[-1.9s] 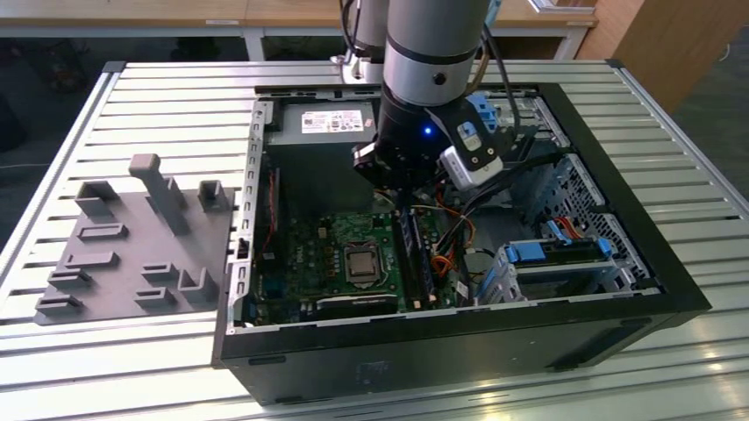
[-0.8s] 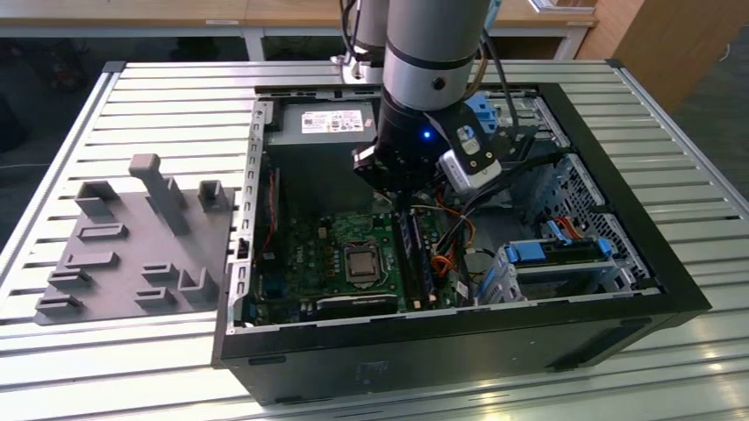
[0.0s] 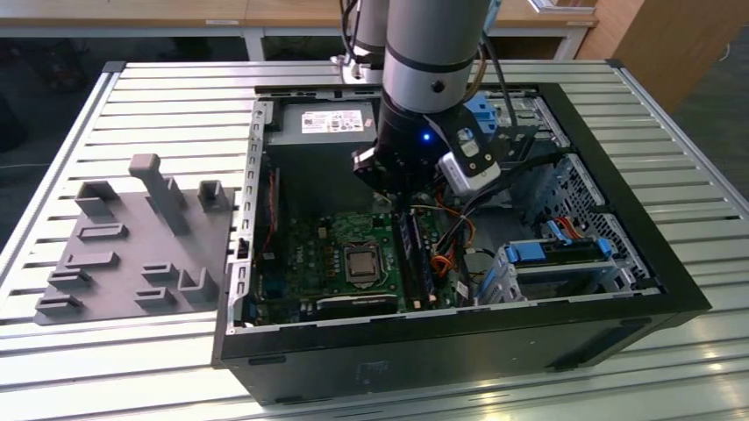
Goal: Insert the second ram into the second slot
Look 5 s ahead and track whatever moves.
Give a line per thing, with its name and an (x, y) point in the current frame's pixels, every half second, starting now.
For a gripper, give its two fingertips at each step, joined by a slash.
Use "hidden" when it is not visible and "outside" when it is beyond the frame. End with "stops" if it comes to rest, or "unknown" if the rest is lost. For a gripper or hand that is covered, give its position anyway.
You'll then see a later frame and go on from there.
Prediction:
RAM stick: (407, 230) (407, 232) (406, 234) (406, 236) (406, 239) (406, 241) (406, 244) (407, 247) (407, 250) stops
black robot gripper: (401, 221)/(410, 221) (401, 223)/(409, 223) (401, 225)/(409, 225) (400, 227)/(408, 227) (401, 230)/(409, 230) (401, 233)/(410, 233) (401, 236)/(410, 236) (402, 239)/(410, 239) (403, 242)/(411, 242) (404, 245)/(412, 245) (404, 248)/(412, 248)

